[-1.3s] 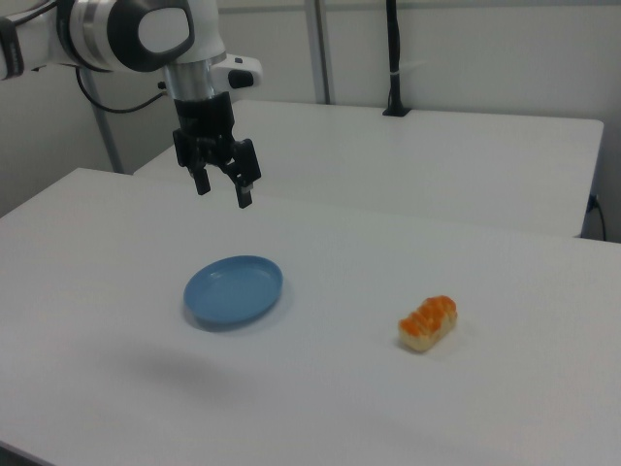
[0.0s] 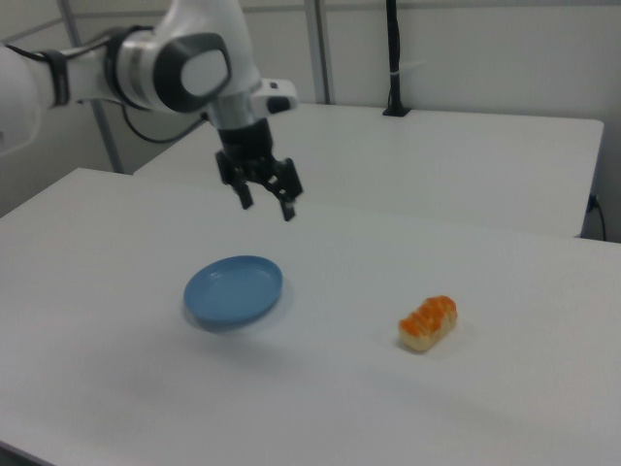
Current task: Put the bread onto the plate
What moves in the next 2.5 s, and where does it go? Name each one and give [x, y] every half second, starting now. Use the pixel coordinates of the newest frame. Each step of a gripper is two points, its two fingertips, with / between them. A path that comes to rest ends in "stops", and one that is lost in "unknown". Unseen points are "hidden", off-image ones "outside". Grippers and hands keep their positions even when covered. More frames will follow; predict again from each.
orange-topped bread roll: [428, 323] [428, 323] [428, 323] [426, 314] [366, 292] [246, 255]
gripper: [291, 218]/[252, 207] [384, 267]/[346, 257] [433, 313]/[394, 300] [440, 321]/[413, 312] [386, 279]/[379, 277] [247, 247]/[240, 245]

